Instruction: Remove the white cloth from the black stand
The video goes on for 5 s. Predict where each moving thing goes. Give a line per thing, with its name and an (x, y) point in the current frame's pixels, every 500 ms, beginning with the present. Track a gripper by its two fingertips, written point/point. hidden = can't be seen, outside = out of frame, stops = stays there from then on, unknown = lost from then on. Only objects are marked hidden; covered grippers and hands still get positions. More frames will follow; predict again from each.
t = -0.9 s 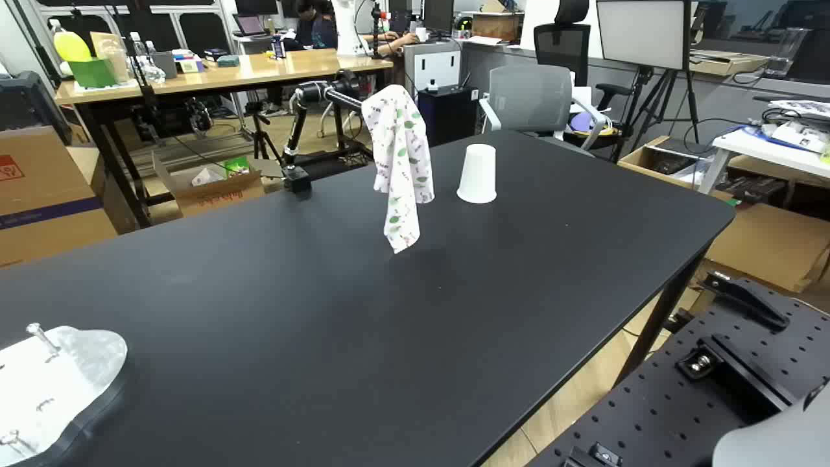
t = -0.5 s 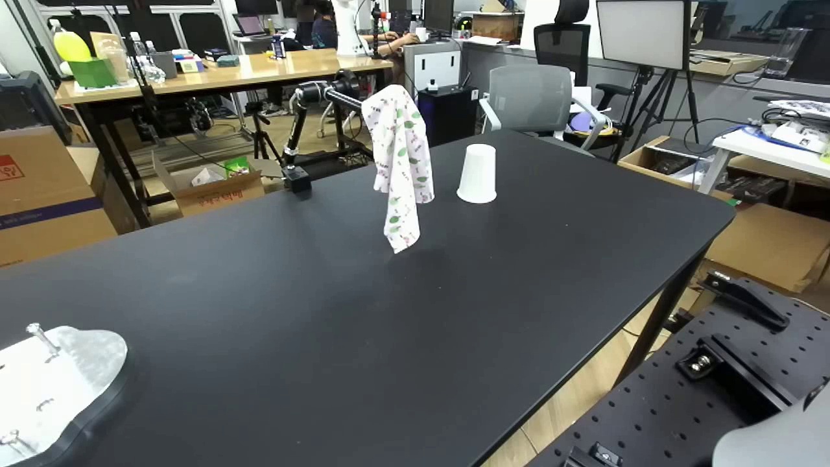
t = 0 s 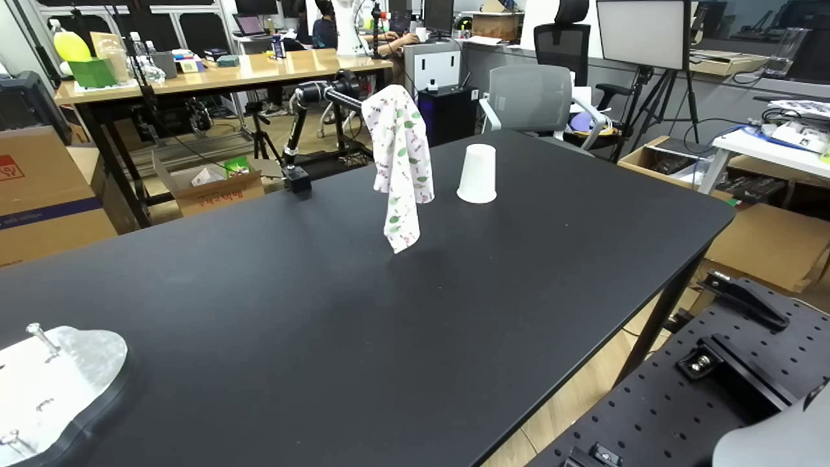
gripper: outside outside outside (493, 34)/(447, 35) (469, 64)/(422, 65) (453, 89)/(415, 91) (436, 103)/(422, 105) (426, 105)/(422, 105) (420, 82)/(398, 89) (422, 77)/(393, 85) (418, 79)/(383, 90)

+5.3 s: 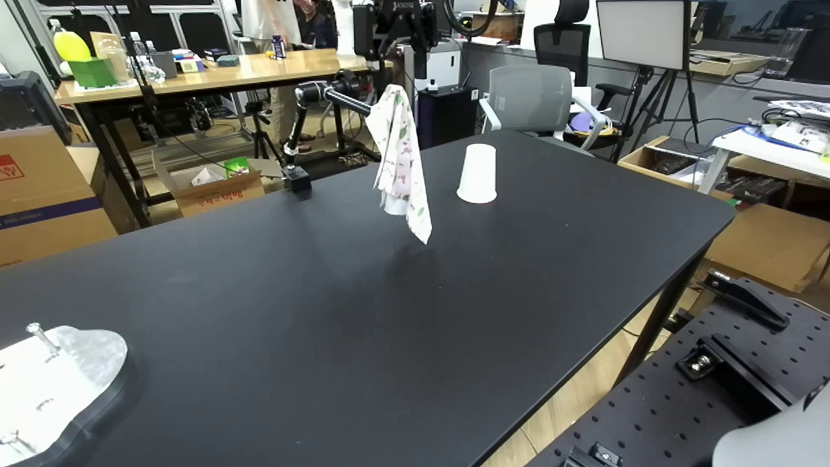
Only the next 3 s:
white floral cloth: (399, 158) (401, 159) (409, 163) (406, 171) (406, 189) (408, 222) (410, 256)
gripper: (419, 77)/(382, 87) (418, 94)/(396, 100) (409, 110)/(405, 111) (408, 111)/(406, 112) (390, 129)/(388, 130) (391, 174)/(389, 175) (413, 212)/(410, 215)

